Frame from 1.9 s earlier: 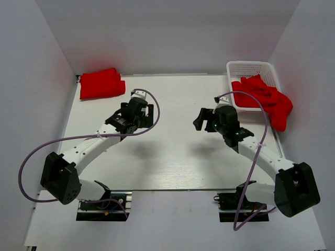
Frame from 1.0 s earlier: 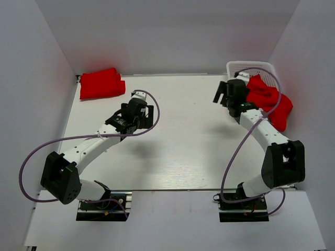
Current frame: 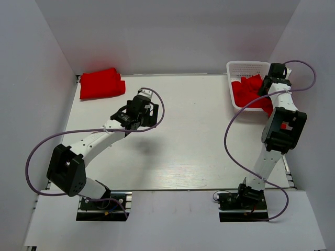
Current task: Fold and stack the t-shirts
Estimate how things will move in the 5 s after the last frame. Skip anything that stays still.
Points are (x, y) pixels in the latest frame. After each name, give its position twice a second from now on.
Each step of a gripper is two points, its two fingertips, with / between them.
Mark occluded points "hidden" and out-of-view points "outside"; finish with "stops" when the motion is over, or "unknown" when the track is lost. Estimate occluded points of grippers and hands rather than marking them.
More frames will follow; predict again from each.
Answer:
red t-shirt: (253, 94) (253, 94) (260, 79) (245, 60) (200, 73) (171, 121) (169, 125) stops
robot's left gripper: (136, 117)/(153, 120) (136, 116)/(154, 118) (134, 114)/(152, 117) (130, 117)/(148, 118) (125, 117)/(143, 116) (119, 119)/(137, 117) (128, 123)/(146, 124) (139, 133)/(155, 137) (155, 136)/(168, 141) (161, 139)/(170, 143) (164, 135)/(173, 139)
robot's right gripper: (265, 97)/(278, 102) (270, 96)/(270, 96) (285, 43)/(285, 43) (270, 1)/(270, 1) (210, 14)/(210, 14) (169, 111)/(177, 108) (186, 99)/(201, 97) (193, 127)/(208, 125) (181, 142)/(193, 140) (178, 146)/(189, 145) (177, 146)/(187, 146)

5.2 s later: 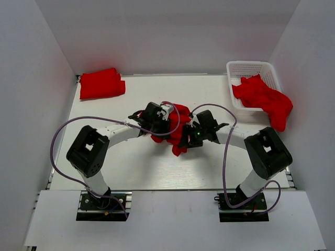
red t-shirt: (169, 125) (169, 124) (164, 117) (164, 100) (172, 88) (173, 110) (167, 132) stops
robot's left gripper: (165, 136)/(170, 138) (167, 130)/(167, 130) (157, 98)/(157, 98) (148, 81)/(148, 81) (131, 63)/(131, 63) (142, 59)/(142, 59) (140, 95)/(155, 99) (127, 111)/(144, 111) (131, 135)/(145, 135) (136, 133)/(145, 133) (136, 134)/(143, 134)
robot's right gripper: (178, 147)/(186, 147) (186, 145)/(186, 145) (208, 129)/(208, 129) (225, 96)/(225, 96) (250, 57)/(250, 57) (250, 54)/(250, 54) (209, 104)/(223, 103) (209, 93)/(225, 93) (209, 96)/(225, 95) (211, 100)/(226, 99) (212, 101)/(227, 101)

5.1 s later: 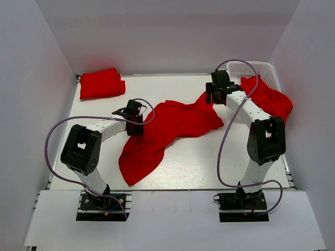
robot's left gripper: (136, 134)/(142, 134) (139, 135)/(139, 135) (136, 123)/(136, 123) (130, 128)/(146, 127) (132, 133)/(146, 131) (135, 134)/(145, 133) (140, 133)/(140, 133) (137, 123)/(137, 123) (135, 108)/(135, 108) stops
robot's right gripper: (212, 101)/(227, 101) (212, 101)/(228, 101) (212, 101)/(227, 101) (212, 102)/(228, 101) (213, 103)/(228, 102) (213, 103)/(228, 103) (213, 105)/(228, 104) (211, 105)/(226, 105) (206, 94)/(219, 95) (208, 93)/(220, 96) (209, 93)/(217, 97)

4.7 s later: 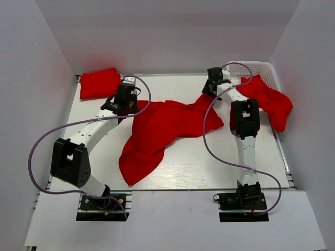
red t-shirt: (164, 130) (164, 130) (164, 130) (167, 119) (163, 88) (190, 91) (187, 110) (179, 125) (174, 132) (173, 131) (174, 136)
robot's left gripper: (134, 107)/(134, 107) (134, 109)/(134, 109) (133, 109)/(133, 109) (127, 93)/(127, 93) (101, 64)/(101, 64) (44, 55)/(44, 55) (67, 56)/(67, 56) (129, 91)/(129, 91) (129, 95)/(129, 95) (128, 90)/(128, 90) (122, 95)/(122, 95)
robot's right gripper: (207, 93)/(218, 98) (210, 94)/(215, 96) (212, 95)/(212, 95) (223, 68)/(223, 68) (261, 38)/(261, 38) outside outside (227, 61)/(227, 61) (209, 69)/(209, 69) (213, 79)/(213, 79) (219, 98)/(219, 98)

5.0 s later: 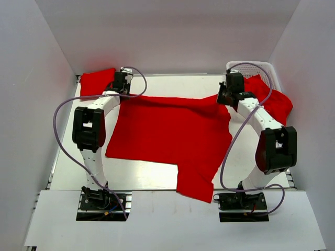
red t-shirt: (174, 136) (174, 138) (174, 139) (174, 140) (174, 140) (174, 140) (174, 141) (174, 142) (174, 142) (173, 136) (173, 129)
robot's left gripper: (122, 96)/(122, 96) (120, 99)/(120, 99) (117, 110)/(121, 111) (109, 107)/(125, 108) (114, 99)/(128, 98) (125, 115)/(131, 114) (119, 117)/(129, 115) (111, 111)/(126, 107) (120, 105)/(134, 102) (122, 106)/(136, 103) (123, 98)/(136, 95)
robot's right gripper: (219, 100)/(219, 100) (217, 109)/(217, 109) (216, 128)/(216, 128) (212, 120)/(224, 125) (197, 112)/(211, 116) (197, 117)/(211, 121) (203, 119)/(217, 124) (203, 115)/(218, 119) (200, 103)/(214, 106) (196, 99)/(209, 101) (197, 91)/(210, 94)

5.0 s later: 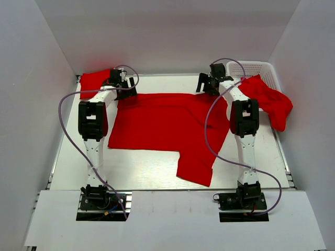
red t-shirt: (173, 129) (173, 129) (173, 129) (173, 129) (173, 129) (173, 129) (173, 129) (173, 129) (173, 127) (173, 125) (173, 121)
robot's left gripper: (123, 98)/(136, 95) (109, 106)/(125, 102) (102, 152)/(117, 142) (103, 151)/(116, 141) (108, 147)/(111, 144) (110, 143)/(110, 143) (110, 143)/(110, 143) (110, 143)/(110, 143) (110, 143)/(110, 143) (114, 139)/(114, 139) (116, 127)/(116, 127)
robot's right gripper: (197, 91)/(210, 94) (198, 99)/(214, 97) (200, 143)/(216, 140) (199, 153)/(215, 150) (197, 155)/(212, 151) (195, 170)/(209, 164) (191, 185)/(204, 175) (191, 182)/(200, 175) (194, 176)/(194, 176) (197, 155)/(197, 155) (198, 133)/(198, 133)

